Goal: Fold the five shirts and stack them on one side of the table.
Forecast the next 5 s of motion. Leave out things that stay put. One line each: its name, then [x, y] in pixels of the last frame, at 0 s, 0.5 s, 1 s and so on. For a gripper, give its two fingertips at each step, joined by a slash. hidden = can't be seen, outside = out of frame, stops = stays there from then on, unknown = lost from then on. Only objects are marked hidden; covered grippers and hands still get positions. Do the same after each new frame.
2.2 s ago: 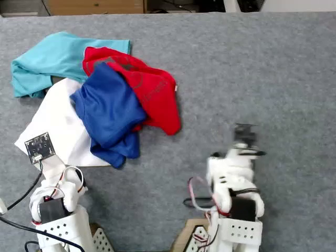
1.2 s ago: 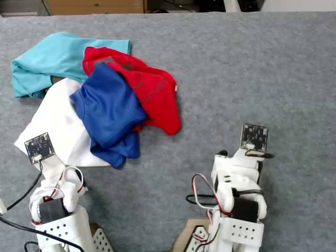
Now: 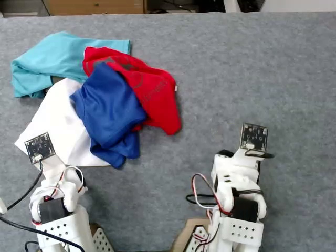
right gripper: [223, 151]/[227, 152] [228, 147]/[233, 147] [235, 144]/[239, 144] [235, 143]/[240, 143] [234, 140]/[239, 140] [234, 141]/[239, 141] [234, 141]/[238, 141] [234, 141]/[238, 141] [233, 141]/[238, 141] [232, 141]/[236, 141] [229, 141]/[234, 141]

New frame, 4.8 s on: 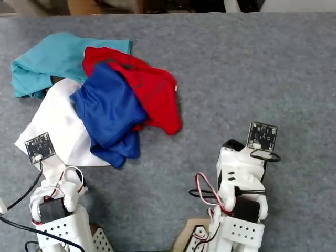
left gripper: [82, 190]/[87, 188] [82, 190]/[87, 188] [82, 190]/[87, 188] [82, 190]/[87, 188] [82, 190]/[87, 188] [82, 190]/[87, 188] [82, 190]/[87, 188] [82, 190]/[87, 188] [82, 190]/[87, 188] [58, 139]/[67, 136] [51, 116]/[68, 113]
right gripper: [229, 140]/[234, 140] [229, 142]/[233, 142] [228, 144]/[233, 145] [227, 146]/[232, 147] [226, 149]/[231, 149] [224, 169]/[229, 169] stops

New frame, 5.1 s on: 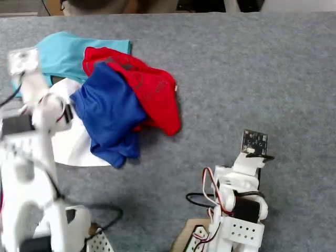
blue shirt: [109, 113] [109, 113] [111, 114] [114, 113] [128, 117] [156, 133] [163, 149] stops
red shirt: [138, 88] [138, 88] [138, 88] [138, 88] [138, 88] [138, 88] [138, 88] [138, 88] [134, 86] [117, 76] [65, 75]
left gripper: [52, 115]/[71, 112] [79, 113]/[101, 112] [86, 110]/[97, 110] [99, 106]/[103, 106] [138, 113]/[142, 114] [174, 142]/[178, 144] [171, 129]/[216, 131] [136, 106]/[170, 102] [105, 86]/[127, 79] [92, 79]/[97, 78] [13, 77]/[16, 74]
right gripper: [224, 169]/[229, 169] [224, 169]/[229, 169] [224, 169]/[229, 169] [223, 168]/[228, 169] [215, 168]/[221, 168] [205, 168]/[216, 167] [245, 165]/[292, 155] [221, 152]/[264, 140] [197, 143]/[233, 130] [171, 147]/[189, 138] [204, 129]/[211, 128]

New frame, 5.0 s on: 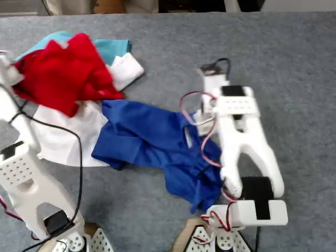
blue shirt: [164, 150] [164, 150] [164, 149] [164, 147] [164, 141] [177, 129] [182, 123] [180, 121] stops
red shirt: [65, 75] [39, 90] [41, 91] [45, 93] [36, 94] [21, 88] [4, 74] [10, 97] hidden hidden hidden
white shirt: [77, 119] [77, 119] [77, 119] [77, 119] [77, 118] [64, 112] [33, 112] [41, 115] [28, 123] [16, 132] [12, 136]
turquoise shirt: [63, 63] [63, 63] [63, 63] [63, 63] [63, 63] [63, 64] [64, 66] [60, 67] [41, 75] [22, 83] [21, 88]
dark olive shirt: hidden hidden hidden hidden hidden hidden [33, 89] hidden hidden [38, 108] hidden
left gripper: [13, 77]/[16, 74] [0, 89]/[8, 80] [11, 93]/[36, 74] [53, 108]/[80, 99] [69, 120]/[86, 118] [48, 111]/[52, 109] [6, 101]/[14, 96] [26, 75]/[52, 63] [14, 89]/[29, 81] [2, 102]/[6, 98] [9, 100]/[18, 93]
right gripper: [204, 129]/[211, 128] [236, 116]/[246, 116] [210, 115]/[229, 110] [163, 123]/[177, 116] [172, 112]/[177, 111] [204, 96]/[209, 96] [211, 89]/[215, 89] [198, 87]/[203, 87] stops

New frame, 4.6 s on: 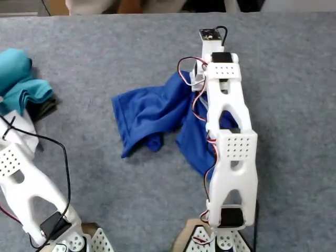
blue shirt: [180, 121] [180, 121] [180, 122] [180, 120] [183, 120] [185, 121] [184, 114] [183, 108] [168, 108] [157, 112] [156, 114]
white shirt: [13, 134] [12, 136] [10, 139] [10, 144] [12, 145] stops
turquoise shirt: [18, 85] [22, 88] [25, 92] stops
left gripper: [0, 105]/[2, 102] [11, 98]/[22, 91] [22, 92]/[41, 81] [60, 133]/[85, 128] [91, 145]/[108, 142] [121, 149]/[127, 149] [107, 127]/[113, 127] [94, 106]/[99, 105] [76, 84]/[81, 83] [67, 82]/[71, 80] [68, 90]/[73, 88]
right gripper: [198, 87]/[203, 87] [198, 90]/[203, 90] [198, 93]/[204, 92] [201, 86]/[206, 85] [205, 86]/[210, 86] [209, 88]/[214, 88] [213, 83]/[217, 83] [216, 78]/[221, 77] [218, 86]/[231, 82] [198, 126]/[218, 117] [180, 162]/[199, 150]

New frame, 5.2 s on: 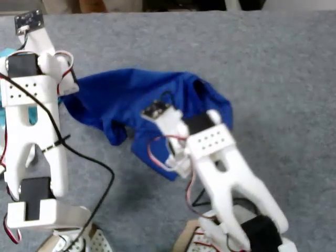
blue shirt: [156, 114] [156, 114] [156, 114] [156, 112] [155, 111] [155, 109] [175, 111] [189, 119] [193, 165] [192, 144] [182, 151]
left gripper: [69, 92]/[74, 90] [71, 92]/[76, 90] [71, 92]/[76, 90] [71, 90]/[75, 89] [70, 89]/[75, 88] [70, 88]/[75, 86] [61, 70]/[66, 70] [44, 63]/[51, 64] [34, 113]/[41, 117] [83, 114]/[88, 115] [80, 119]/[97, 119]
right gripper: [177, 171]/[195, 157] [172, 179]/[187, 166] [170, 180]/[184, 167] [173, 171]/[184, 162] [176, 162]/[183, 156] [178, 154]/[183, 151] [256, 112]/[263, 111] [335, 89]/[335, 91] [334, 153]/[335, 156] [276, 65]/[289, 61] [244, 80]/[260, 78]

